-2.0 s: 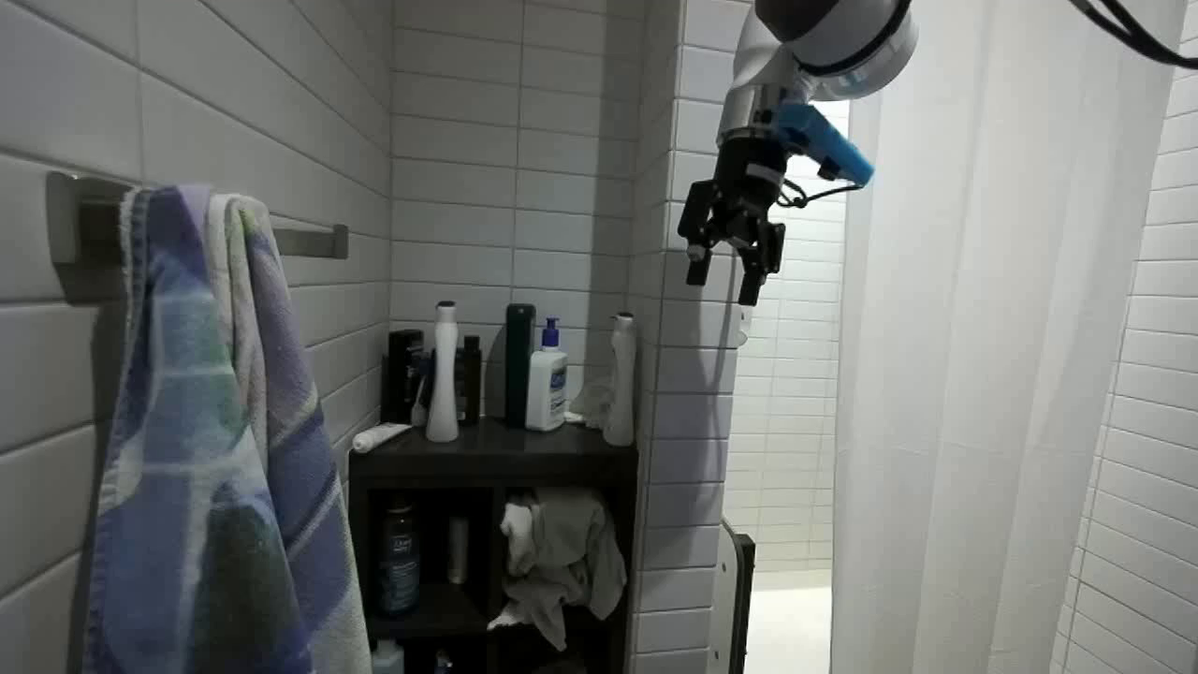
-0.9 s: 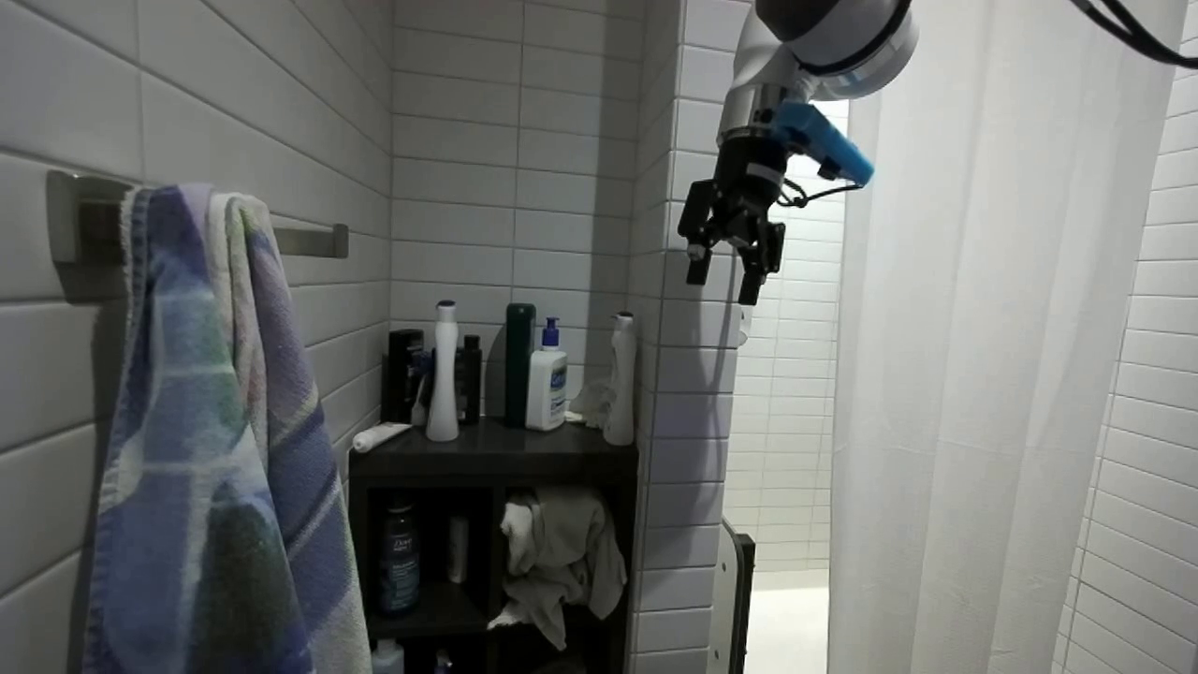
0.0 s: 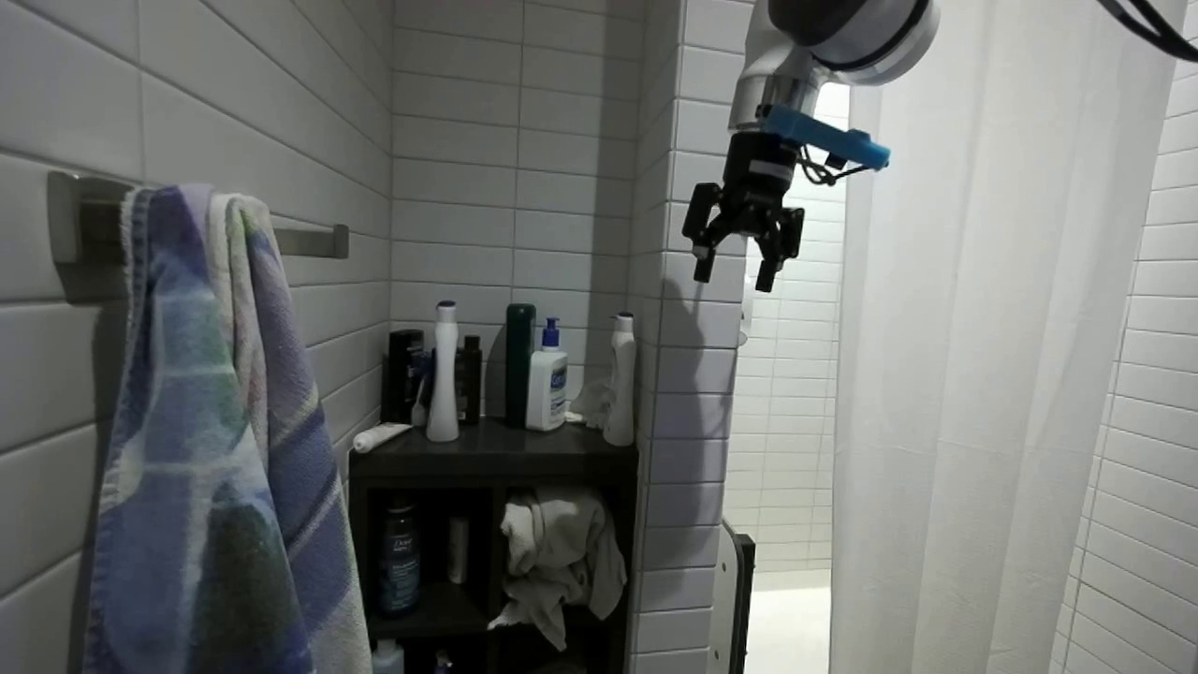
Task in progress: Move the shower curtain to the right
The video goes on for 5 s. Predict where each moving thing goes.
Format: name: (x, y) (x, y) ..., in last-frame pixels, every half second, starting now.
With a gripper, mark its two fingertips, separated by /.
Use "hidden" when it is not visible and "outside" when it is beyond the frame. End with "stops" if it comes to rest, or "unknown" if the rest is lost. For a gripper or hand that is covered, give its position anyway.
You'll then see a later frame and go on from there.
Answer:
gripper: (759, 291)/(703, 282) (805, 277)/(742, 276) (853, 267)/(786, 270) (873, 290)/(809, 286) (876, 289)/(816, 284) (881, 269)/(822, 276) (872, 277)/(817, 288) (891, 290)/(837, 304) (897, 281)/(844, 294) (861, 287)/(810, 296) (857, 291)/(814, 298)

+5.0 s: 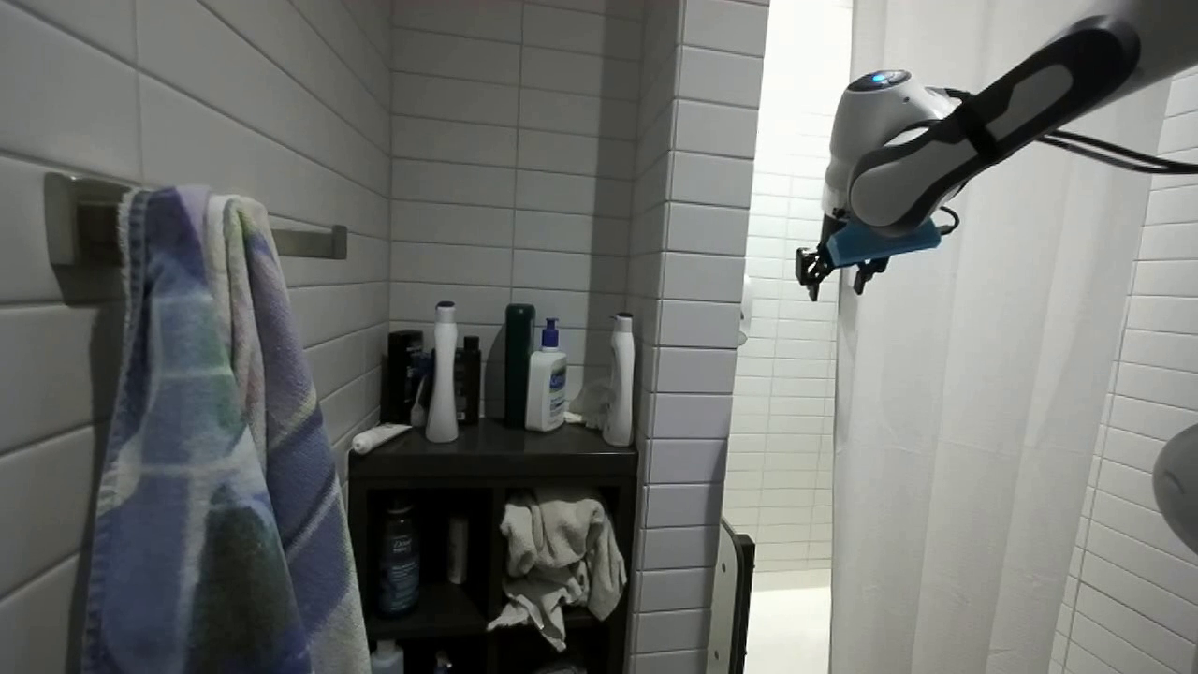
white shower curtain: (985, 318) (983, 318) (988, 318) (997, 318) (1007, 315) (1027, 318) (1041, 322) (1066, 325) (1114, 329) (1149, 336) (1153, 337)
gripper: (857, 291)/(814, 298) (842, 296)/(829, 298) (845, 296)/(844, 296) (903, 291)/(902, 291) (976, 292)/(975, 293) (1006, 311)/(1006, 311) (1030, 314)/(1029, 314) (1072, 316)/(1071, 316) (1159, 320)/(1157, 319) outside outside

